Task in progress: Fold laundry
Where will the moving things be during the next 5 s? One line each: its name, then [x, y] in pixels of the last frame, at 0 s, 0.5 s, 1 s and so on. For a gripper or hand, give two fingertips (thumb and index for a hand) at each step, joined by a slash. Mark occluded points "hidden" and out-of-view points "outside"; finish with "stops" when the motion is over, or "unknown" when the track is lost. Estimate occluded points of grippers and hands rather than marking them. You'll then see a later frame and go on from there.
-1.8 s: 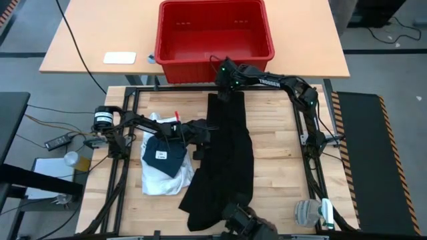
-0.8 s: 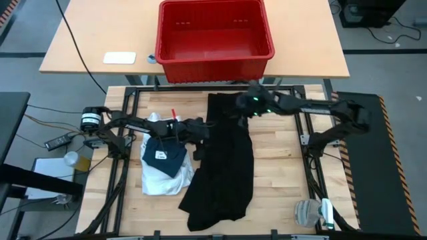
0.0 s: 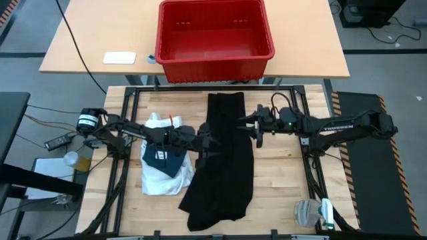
robot's left gripper: [222, 144]/[221, 153] [214, 132]/[215, 141] [207, 123]/[210, 129] [205, 112]/[208, 117] [203, 107]/[207, 112] [202, 99]/[206, 104] [206, 105]/[212, 108] [209, 96]/[216, 99] [207, 97]/[213, 100] [208, 99]/[211, 100] [211, 96]/[211, 96]
robot's right gripper: [236, 128]/[237, 120] [233, 131]/[234, 123] [225, 145]/[226, 136] [235, 139]/[236, 132] stops

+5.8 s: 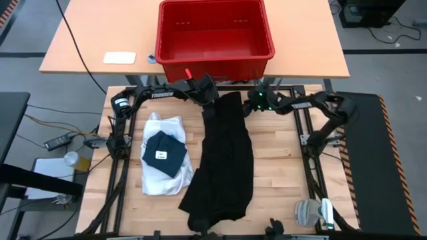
black garment: [222, 163] [222, 163] [222, 163] [222, 163] [222, 163] [222, 168] [221, 176] [220, 180] stops
robot's left gripper: [213, 105]/[213, 105] [210, 102]/[210, 102] [210, 101]/[210, 101] [208, 101]/[208, 101] [207, 96]/[207, 96] [212, 106]/[212, 106] [203, 141]/[203, 141] [201, 166]/[201, 166] [201, 170]/[198, 177] [199, 190]/[194, 200] [197, 211]/[190, 224]
robot's right gripper: [239, 107]/[244, 103] [235, 98]/[241, 95] [235, 98]/[240, 96] [236, 98]/[236, 97] [234, 99]/[234, 99] [237, 118]/[237, 118] [238, 149]/[238, 149] [240, 168]/[240, 166] [246, 171]/[247, 163] [242, 188]/[242, 178] [233, 214]/[231, 202]

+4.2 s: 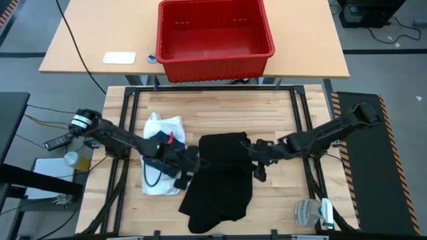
robot's left gripper: [202, 168]/[199, 178] [196, 196]/[191, 205] [194, 206]/[188, 219] [185, 202]/[180, 211] [188, 205]/[187, 207] [208, 211]/[207, 211] [208, 212]/[201, 221] [196, 216]/[188, 224] [198, 216]/[189, 220] [198, 217]/[195, 220] [195, 216]/[195, 216]
robot's right gripper: [247, 170]/[248, 161] [237, 200]/[236, 189] [231, 216]/[229, 204] [234, 220]/[233, 208] [237, 224]/[236, 212] [236, 225]/[235, 213] [237, 225]/[236, 213] [240, 214]/[240, 203] [239, 216]/[239, 203] [237, 219]/[238, 206] [243, 217]/[242, 206]

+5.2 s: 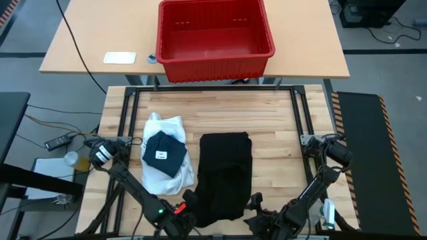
black garment: [223, 179] [223, 179] [224, 180] [225, 180] [228, 184] [230, 186] [231, 183] [232, 178] [234, 167] [236, 159] [238, 154]
robot's left gripper: [194, 211]/[194, 211] [195, 207]/[195, 207] [193, 206]/[193, 206] [194, 206]/[194, 206] [195, 209]/[195, 209] [200, 206]/[200, 207] [211, 200]/[211, 200] [216, 178]/[216, 178] [217, 157]/[217, 157] [221, 158]/[221, 158] [227, 151]/[227, 151]
robot's right gripper: [244, 219]/[242, 207] [240, 217]/[236, 202] [242, 219]/[237, 204] [240, 215]/[237, 207] [240, 220]/[239, 219] [242, 220]/[241, 218] [243, 222]/[243, 220] [246, 206]/[246, 205] [244, 180]/[245, 179] [246, 174]/[247, 173] [237, 165]/[238, 164]

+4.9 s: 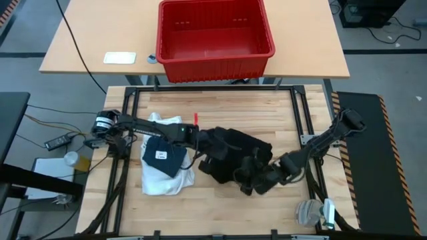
black garment: [237, 155] [244, 147] [246, 143] [247, 137] [248, 131] [252, 125] [254, 119] [257, 115] [260, 110] [262, 110] [265, 111]
human hand on the left: outside outside outside outside outside outside outside [230, 233]/[232, 225] [231, 222]/[232, 216] [234, 217]/[233, 211] [238, 215]/[232, 209]
robot's left gripper: [227, 154]/[227, 154] [229, 137]/[229, 137] [231, 131]/[231, 131] [231, 127]/[231, 127] [232, 123]/[232, 123] [233, 109]/[233, 109] [234, 103]/[234, 103] [242, 94]/[242, 94] [244, 82]/[245, 83] [246, 80]/[246, 81] [249, 82]/[249, 85]
robot's right gripper: [235, 170]/[236, 169] [249, 154]/[249, 153] [251, 148]/[252, 147] [247, 139]/[247, 139] [254, 126]/[255, 126] [262, 116]/[262, 115] [266, 112]/[267, 112] [273, 107]/[274, 107] [281, 107]/[282, 107] [286, 110]/[288, 110] [290, 111]/[292, 111]

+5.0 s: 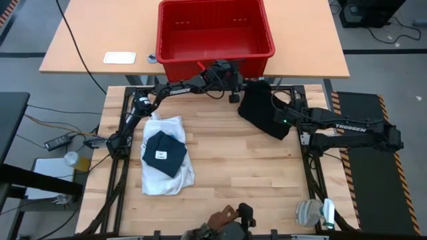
black garment: [265, 111] [265, 111] [265, 111] [263, 112] [249, 127] [231, 148] [229, 153] [227, 157] [225, 161] stops
robot's left gripper: [249, 82]/[249, 85] [250, 85]/[249, 97] [251, 111]/[248, 121] [228, 125]/[228, 132] [212, 142]/[211, 150] [206, 147]/[206, 154] [213, 143]/[214, 153] [218, 144]/[218, 152] [217, 143]/[217, 151] [217, 147]/[217, 152] [221, 147]/[221, 148]
robot's right gripper: [290, 111]/[292, 111] [285, 113]/[295, 114] [270, 107]/[279, 104] [263, 110]/[271, 106] [240, 133]/[245, 127] [230, 167]/[230, 158] [231, 161]/[232, 151] [236, 172]/[237, 163] [235, 174]/[236, 165] stops

